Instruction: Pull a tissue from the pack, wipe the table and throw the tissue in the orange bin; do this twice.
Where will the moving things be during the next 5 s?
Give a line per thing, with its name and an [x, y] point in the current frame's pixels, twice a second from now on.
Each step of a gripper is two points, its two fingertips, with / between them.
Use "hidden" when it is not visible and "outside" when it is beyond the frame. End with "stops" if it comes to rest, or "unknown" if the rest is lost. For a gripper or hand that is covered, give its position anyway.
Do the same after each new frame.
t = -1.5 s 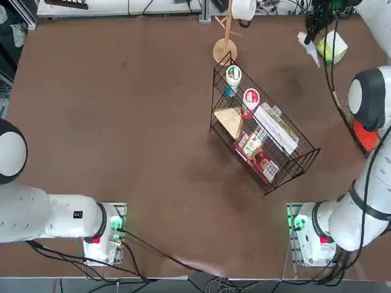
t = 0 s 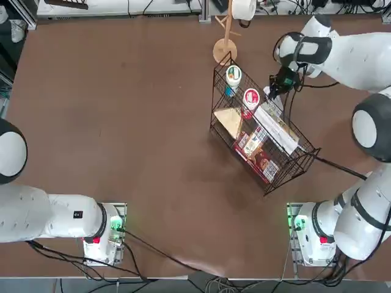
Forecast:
white tissue: [274, 100] [274, 103] [278, 102] [276, 103] [275, 105] [274, 107] [274, 101] [277, 98] [299, 91] [327, 83] [355, 75]
right gripper: [269, 97]/[271, 98] [269, 103]/[271, 104] [279, 102]/[280, 103] [273, 103]/[275, 104] [267, 103]/[269, 104] [264, 104]/[265, 105] [267, 99]/[269, 101] [274, 97]/[276, 98] [299, 89]/[301, 90] [329, 80]/[331, 81] [358, 70]/[361, 71]

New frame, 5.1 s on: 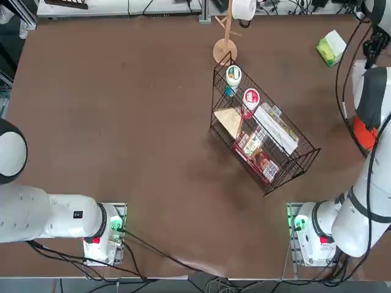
white tissue: [362, 73] [381, 70] hidden hidden hidden hidden hidden hidden hidden hidden hidden
right gripper: [366, 68]/[368, 68] [385, 66]/[388, 67] outside outside outside outside outside [382, 56]/[385, 57] [365, 32]/[367, 32] outside outside

